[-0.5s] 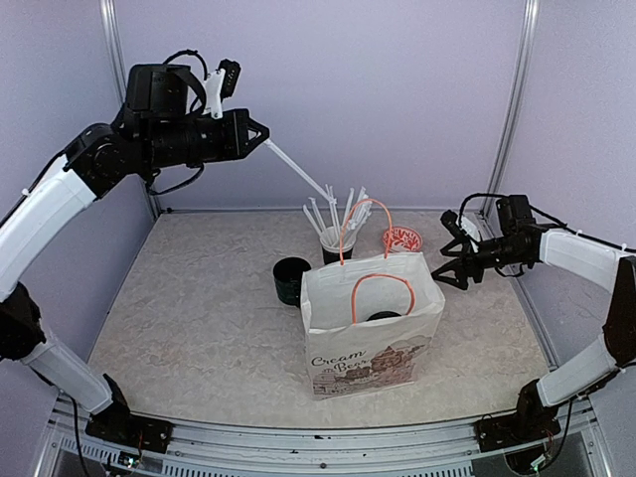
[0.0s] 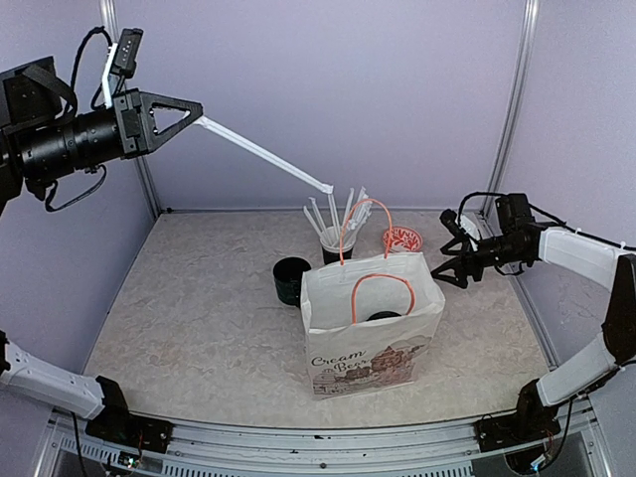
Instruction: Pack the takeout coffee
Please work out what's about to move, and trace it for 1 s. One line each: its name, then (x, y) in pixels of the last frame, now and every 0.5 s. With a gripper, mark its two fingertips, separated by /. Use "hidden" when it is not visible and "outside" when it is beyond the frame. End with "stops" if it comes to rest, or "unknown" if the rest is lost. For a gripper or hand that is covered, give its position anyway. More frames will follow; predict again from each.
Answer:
white paper-wrapped straw: (263, 154) (350, 259) (379, 314)
robot's left gripper: (202, 110)/(202, 110) (313, 204)/(313, 204) (370, 242)/(381, 247)

